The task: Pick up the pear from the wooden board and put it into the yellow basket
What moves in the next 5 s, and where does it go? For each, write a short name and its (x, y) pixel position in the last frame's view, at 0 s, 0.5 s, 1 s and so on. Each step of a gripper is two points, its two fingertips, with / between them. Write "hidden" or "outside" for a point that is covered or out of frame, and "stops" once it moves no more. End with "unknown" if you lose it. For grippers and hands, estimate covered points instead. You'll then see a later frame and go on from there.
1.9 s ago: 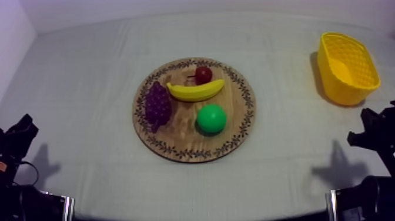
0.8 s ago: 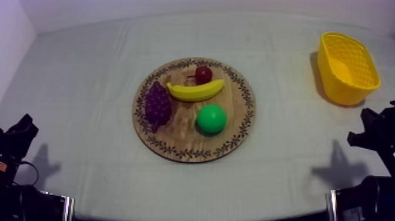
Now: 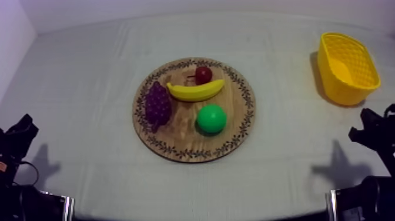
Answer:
robot's right gripper: (364, 115)/(365, 115) (362, 115)/(362, 115) (367, 78)/(368, 78) (307, 52)/(310, 51) (253, 103)/(274, 75) (221, 129)/(248, 95) (213, 127)/(242, 97) (208, 128)/(236, 100) (205, 132)/(232, 104) (205, 138)/(231, 110) (203, 134)/(227, 109)

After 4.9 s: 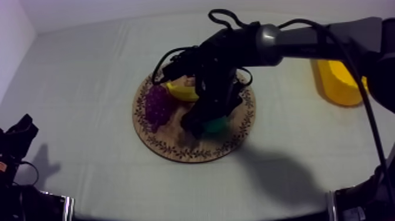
green round toy pear: (213, 119) (216, 120) (216, 120) (225, 107) (267, 94) (316, 81) (345, 74) (342, 74) (339, 74) (336, 71) (336, 71)
robot's right gripper: (203, 135)/(228, 108) (206, 131)/(227, 111) (208, 128)/(227, 108) (212, 122)/(231, 103) (259, 46)/(286, 38) (331, 40)/(356, 43) (339, 53)/(371, 60) (336, 52)/(368, 58) (346, 50)/(365, 54) (361, 61)/(362, 61) (363, 87)/(363, 87)

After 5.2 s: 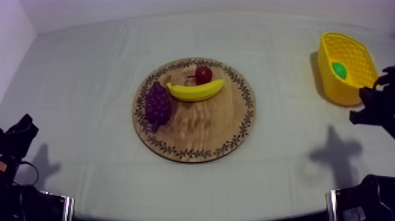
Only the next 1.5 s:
robot's right gripper: (361, 96)/(362, 96) (356, 111)/(358, 110) (353, 115)/(357, 115) (355, 115)/(355, 114)

